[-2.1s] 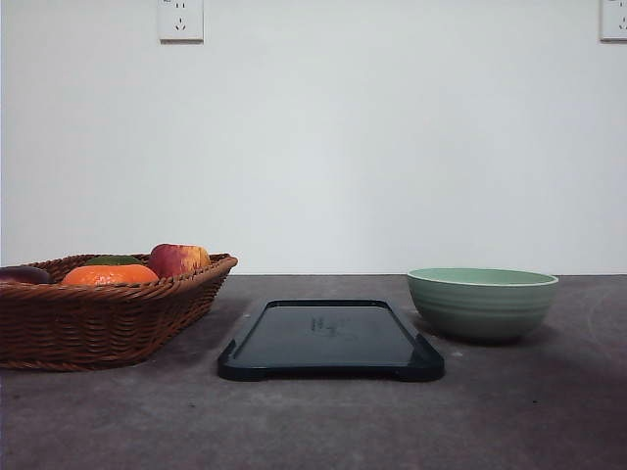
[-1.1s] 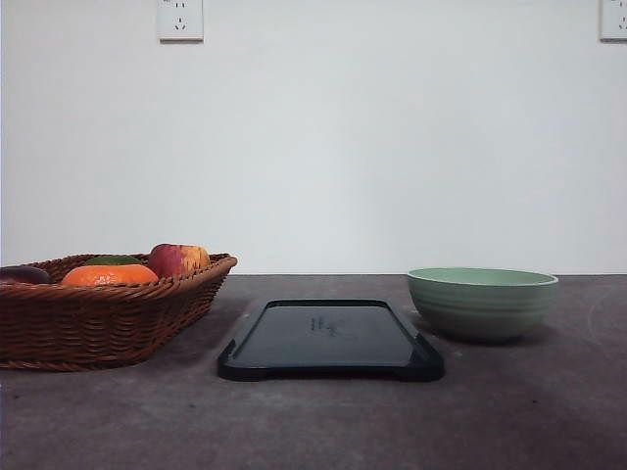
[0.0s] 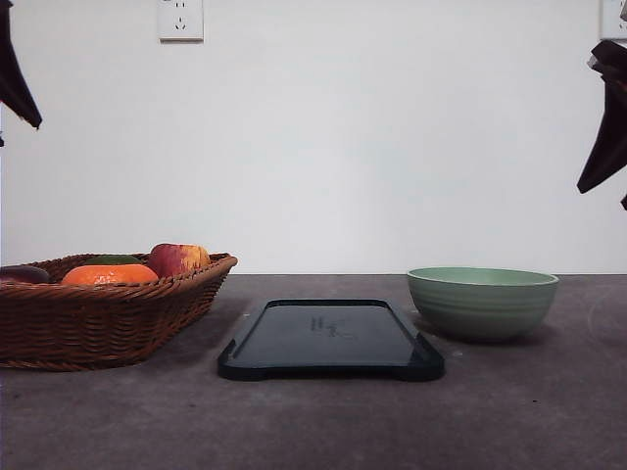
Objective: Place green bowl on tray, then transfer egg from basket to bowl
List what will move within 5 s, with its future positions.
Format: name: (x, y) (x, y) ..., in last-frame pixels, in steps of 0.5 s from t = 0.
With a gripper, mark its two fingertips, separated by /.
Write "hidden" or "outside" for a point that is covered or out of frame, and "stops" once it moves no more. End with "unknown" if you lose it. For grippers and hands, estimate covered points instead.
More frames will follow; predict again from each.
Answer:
green bowl: (482, 305) (482, 305) (482, 305) (487, 302) (469, 282) (390, 235) (348, 262) (324, 294) (321, 299) stops
robot's right gripper: (578, 193)/(619, 209) (565, 176)/(603, 191) (527, 222)/(560, 233) (550, 293)/(557, 295) (558, 276)/(558, 276) (453, 210)/(453, 210) (366, 242)/(366, 242) (357, 269)/(393, 278) (346, 192)/(365, 199) (376, 192)/(396, 199) (468, 211)/(493, 220)

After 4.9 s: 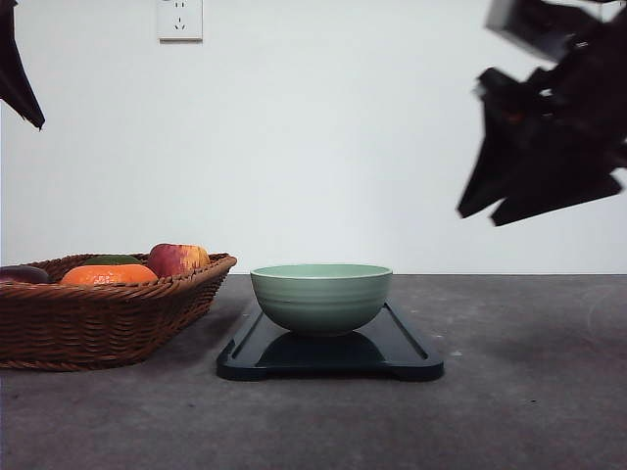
brown egg: hidden hidden hidden hidden hidden hidden hidden (127, 231) (224, 182) (260, 223) (296, 264)
robot's left gripper: (6, 139)/(38, 125) (54, 151)/(84, 136) (96, 235)/(134, 227) (100, 280)/(137, 276) (102, 301)/(139, 297) (113, 315)/(144, 311) (119, 315)/(136, 312) (128, 233)/(145, 230) (262, 176)/(278, 170) (332, 246)/(348, 244) (338, 290)/(354, 290)
robot's right gripper: (453, 215)/(477, 223) (479, 180)/(504, 190) (480, 181)/(504, 191) (480, 181)/(504, 191) (480, 181)/(504, 191) (480, 181)/(504, 191) (480, 181)/(504, 191) (480, 181)/(504, 191) (481, 183)/(505, 193) (483, 187)/(508, 197) (486, 192)/(511, 202)

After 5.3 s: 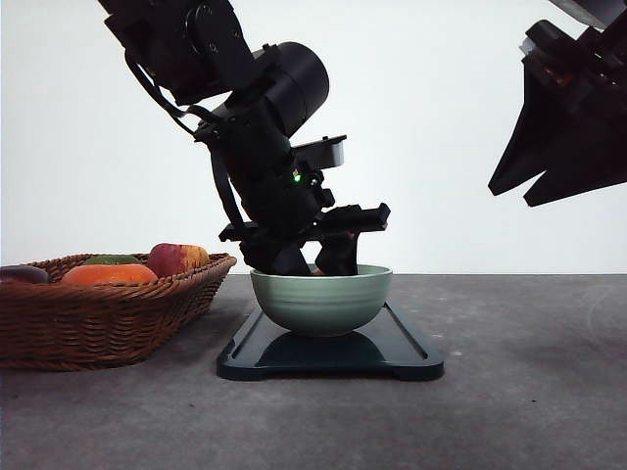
robot's left gripper: (338, 300)/(356, 300) (332, 310)/(363, 311) (328, 292)/(369, 291) (299, 231)/(341, 227) (199, 169)/(242, 158) (34, 133)/(84, 118) (37, 131)/(37, 131) (34, 119)/(34, 119) outside outside outside
robot's right gripper: (486, 193)/(512, 203) (486, 193)/(511, 203) (486, 193)/(512, 203) (486, 193)/(512, 203) (490, 199)/(516, 209) (491, 200)/(516, 209) (503, 205)/(505, 206) stops

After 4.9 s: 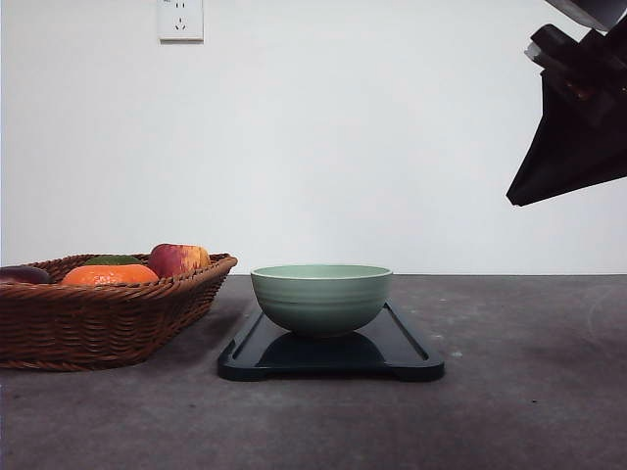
robot's right gripper: (501, 202)/(503, 202) (523, 189)/(525, 189) outside outside stops

